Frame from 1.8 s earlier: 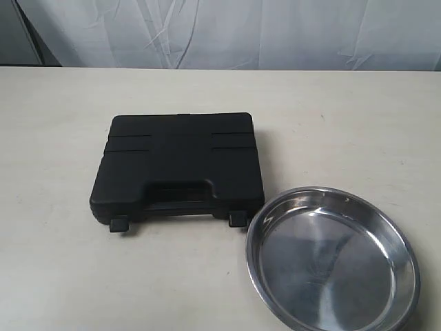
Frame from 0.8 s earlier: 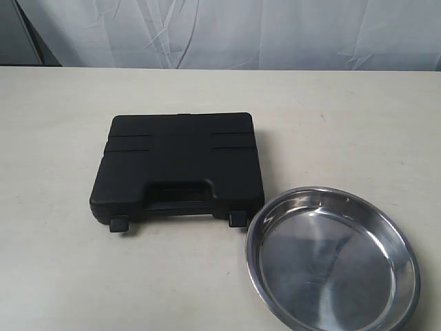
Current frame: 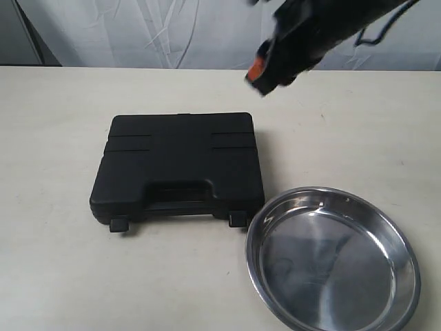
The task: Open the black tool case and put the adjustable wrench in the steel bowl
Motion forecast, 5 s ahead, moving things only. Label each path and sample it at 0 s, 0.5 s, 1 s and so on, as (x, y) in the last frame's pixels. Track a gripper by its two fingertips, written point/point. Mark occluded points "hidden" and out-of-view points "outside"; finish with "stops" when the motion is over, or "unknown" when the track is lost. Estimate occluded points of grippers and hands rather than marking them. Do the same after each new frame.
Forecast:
black tool case: (178, 168) (178, 168) (178, 168) (178, 168) (178, 168) (169, 161) (162, 160) (159, 165) (153, 161) (151, 151) (155, 140)
adjustable wrench with black handle: hidden hidden hidden hidden hidden (179, 161) (178, 166) (175, 175) (171, 180) (169, 180) (173, 178)
robot's right gripper: (248, 80)/(262, 63) (176, 200)/(179, 171) (173, 221)/(174, 193) (175, 217)/(176, 204) (174, 209)/(174, 197) (155, 143)/(156, 131) (147, 117)/(147, 106) (145, 121)/(145, 111) (133, 91)/(132, 80) (132, 67)/(132, 57) (152, 50)/(152, 40)

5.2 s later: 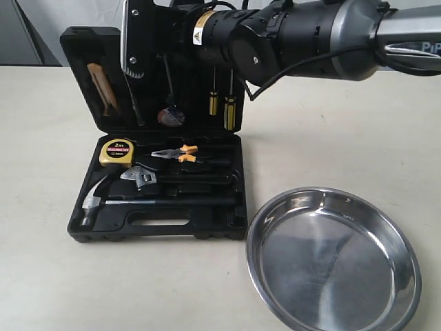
black tool case: (157, 136) (158, 132) (159, 130) (164, 158) stops
robot's right gripper: (155, 39)/(155, 38) (153, 43)/(155, 32) (160, 61)/(171, 21) (183, 72)/(195, 36) (193, 109)/(193, 109) (237, 102)/(237, 102) (220, 104)/(220, 104) (221, 116)/(221, 116) (222, 130)/(222, 130) (157, 139)/(157, 139) (149, 60)/(149, 60)

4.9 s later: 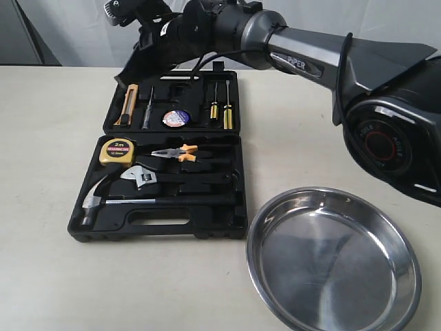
adjustable wrench with black handle: (175, 178) (175, 178) (175, 178) (175, 178) (175, 177) (174, 174) (160, 143) (184, 134) (254, 174) (305, 220) (326, 237)
robot's right gripper: (140, 60)/(140, 60) (202, 107)/(202, 107) (133, 176)/(133, 175) (162, 180)/(164, 155) (169, 190)/(170, 166) (167, 183)/(169, 171) (150, 154)/(153, 140) (167, 145)/(172, 133) (242, 183)/(247, 171) (288, 226)/(294, 212) (307, 235)/(316, 223)

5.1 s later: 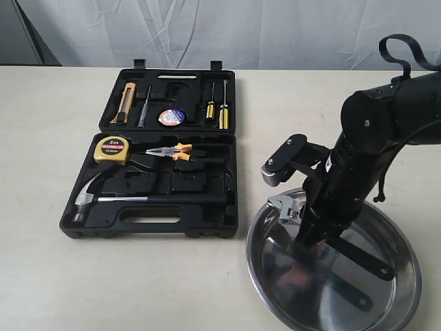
adjustable wrench with black handle: (329, 239) (333, 250) (332, 256) (331, 263) (330, 267) stops
robot's right gripper: (309, 240)/(317, 227) (312, 250)/(320, 238) (307, 250)/(318, 235) (275, 114)/(275, 113) (280, 70)/(280, 70) outside outside outside outside stops

